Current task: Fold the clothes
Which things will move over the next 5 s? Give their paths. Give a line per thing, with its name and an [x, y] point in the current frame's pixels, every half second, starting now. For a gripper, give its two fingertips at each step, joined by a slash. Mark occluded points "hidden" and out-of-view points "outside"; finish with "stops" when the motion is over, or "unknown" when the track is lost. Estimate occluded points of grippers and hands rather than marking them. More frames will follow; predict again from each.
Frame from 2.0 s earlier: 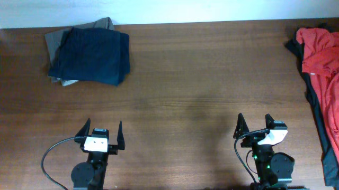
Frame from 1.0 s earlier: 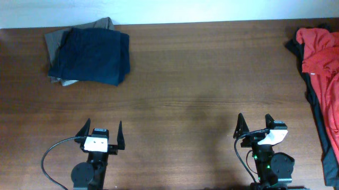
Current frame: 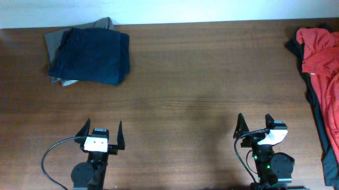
robot's right gripper: [241, 114]/[267, 115] [241, 114]/[267, 115] [241, 114]/[267, 115] [228, 119]/[248, 115] [219, 136]/[232, 117] [261, 73]/[292, 79] [296, 52]/[324, 62] [310, 64]/[332, 75] [316, 61]/[334, 73] [316, 61]/[331, 71] [322, 68]/[322, 68]

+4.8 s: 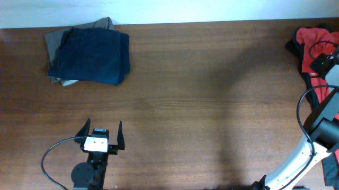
red printed T-shirt: [326, 79] [326, 79] [305, 88] [284, 97] [250, 101] [221, 103] [206, 108] stops
robot's right gripper: [322, 65]/[324, 67] [318, 67]/[318, 67] [300, 52]/[300, 52] [221, 47]/[221, 47] [156, 67]/[156, 67] [127, 87]/[127, 87] [107, 108]/[111, 106] [130, 74]/[132, 73] [156, 39]/[157, 39] [196, 48]/[199, 49] [252, 45]/[275, 57]

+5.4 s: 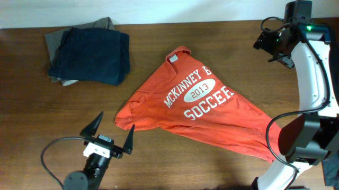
folded navy garment: [91, 56] [91, 56] [91, 56] [91, 56] [90, 56] [86, 55] [75, 53] [69, 53] [65, 53] stops
folded gray garment: [82, 51] [82, 51] [82, 51] [82, 51] [82, 51] [79, 51] [71, 49] [66, 48] [63, 48] stops
robot's left gripper: [102, 112]/[131, 123] [104, 67]/[132, 80] [108, 42]/[134, 48] [133, 56]/[133, 56] [132, 63]/[132, 63] [115, 63]/[115, 63] [103, 62]/[103, 62] [92, 60]/[105, 59] [97, 51]/[120, 52] [95, 74]/[124, 76] [103, 104]/[129, 105]

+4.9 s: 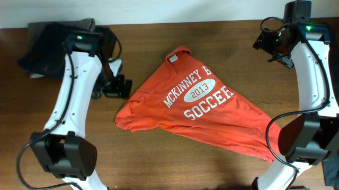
robot's left gripper: [99, 100]/[127, 102] [113, 115]/[136, 117] [113, 116]/[133, 116] [114, 119]/[133, 119] [118, 117]/[135, 117] [119, 118]/[135, 118] [123, 119]/[132, 119] [124, 120]/[130, 120] [125, 120]/[125, 120] stops

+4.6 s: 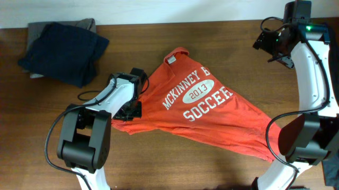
robot's left gripper: [125, 120]/[125, 120] [125, 121]/[125, 121] [125, 121]/[125, 121] [125, 120]/[125, 120] [124, 120]/[124, 120] [124, 120]/[124, 120] [124, 120]/[124, 120] [124, 120]/[124, 120] [123, 119]/[123, 119] [120, 102]/[120, 102] [120, 102]/[120, 102]
robot's right gripper: [258, 45]/[281, 59] [256, 50]/[279, 64] [273, 74]/[299, 92] [270, 111]/[295, 132] [253, 144]/[271, 167] [247, 153]/[263, 176] [249, 153]/[260, 170] [252, 157]/[258, 165] [256, 163]/[256, 163] [264, 149]/[266, 151] [257, 155]/[263, 165]

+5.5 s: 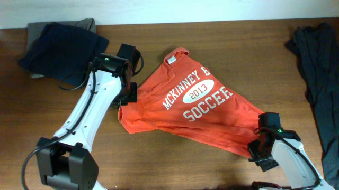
red printed T-shirt: [199, 109] [200, 109] [196, 110] [193, 116] [191, 136] [185, 139] [188, 101] [192, 97] [196, 94] stops
robot's left gripper: [120, 102]/[120, 102] [120, 103]/[120, 103] [110, 94]/[110, 94] [81, 100]/[81, 100] [38, 111]/[38, 111] [16, 97]/[16, 97] [96, 9]/[96, 9] [101, 22]/[128, 18] [95, 40]/[128, 39] [84, 64]/[120, 59] [100, 126]/[130, 121]
robot's right gripper: [258, 160]/[259, 161] [265, 156]/[265, 156] [285, 134]/[285, 134] [305, 120]/[305, 120] [318, 111]/[318, 111] [327, 90]/[327, 91] [293, 39]/[293, 39] [261, 34]/[284, 49] [274, 44]/[302, 61] [283, 80]/[315, 99] [276, 88]/[305, 105]

